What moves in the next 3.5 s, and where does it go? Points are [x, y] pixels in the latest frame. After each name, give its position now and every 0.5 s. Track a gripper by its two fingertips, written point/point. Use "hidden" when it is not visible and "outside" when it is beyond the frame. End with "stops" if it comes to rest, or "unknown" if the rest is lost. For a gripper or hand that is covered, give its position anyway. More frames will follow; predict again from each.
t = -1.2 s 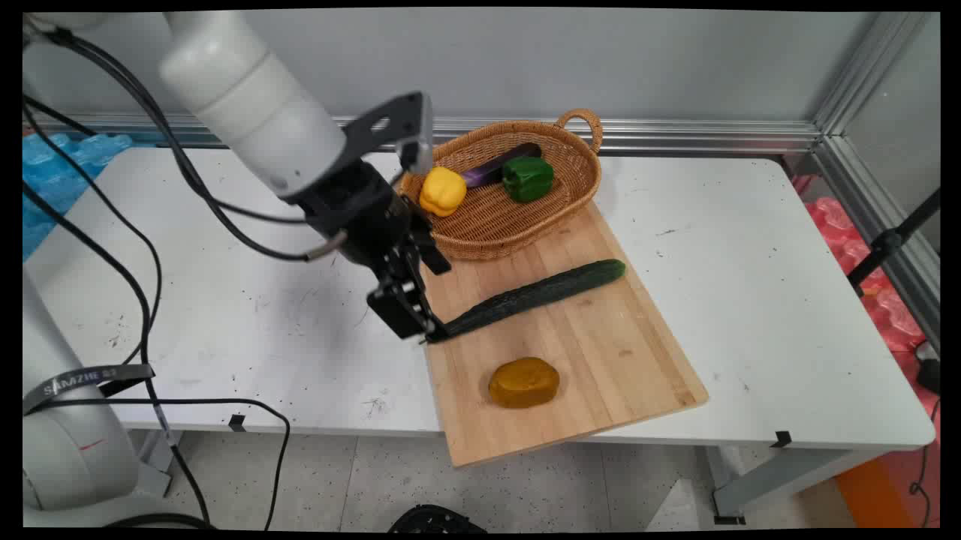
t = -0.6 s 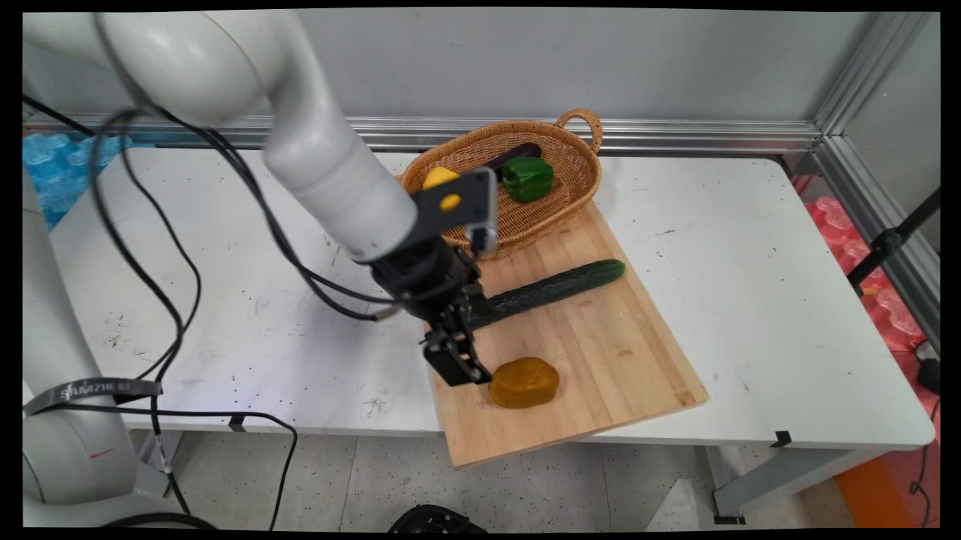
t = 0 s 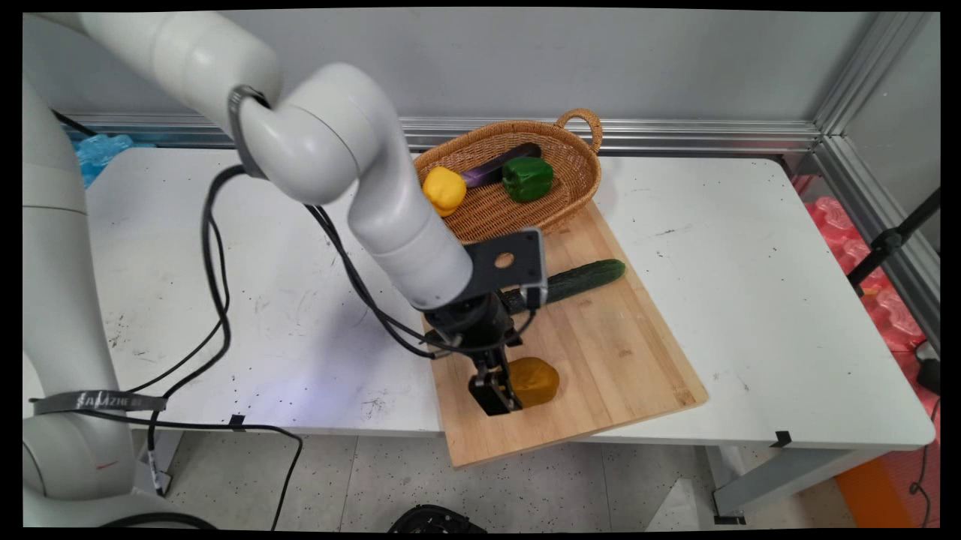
brown potato: [524, 382] [526, 384] [527, 374] [520, 332] [505, 261] [486, 191] [480, 163] [480, 165]
robot gripper: [510, 411]/[508, 349] [524, 415]/[518, 361] [524, 400]/[520, 359] [518, 358]/[516, 316] [507, 286]/[507, 246] [496, 212]/[493, 177] [495, 181]/[487, 151] [495, 180]/[486, 152]

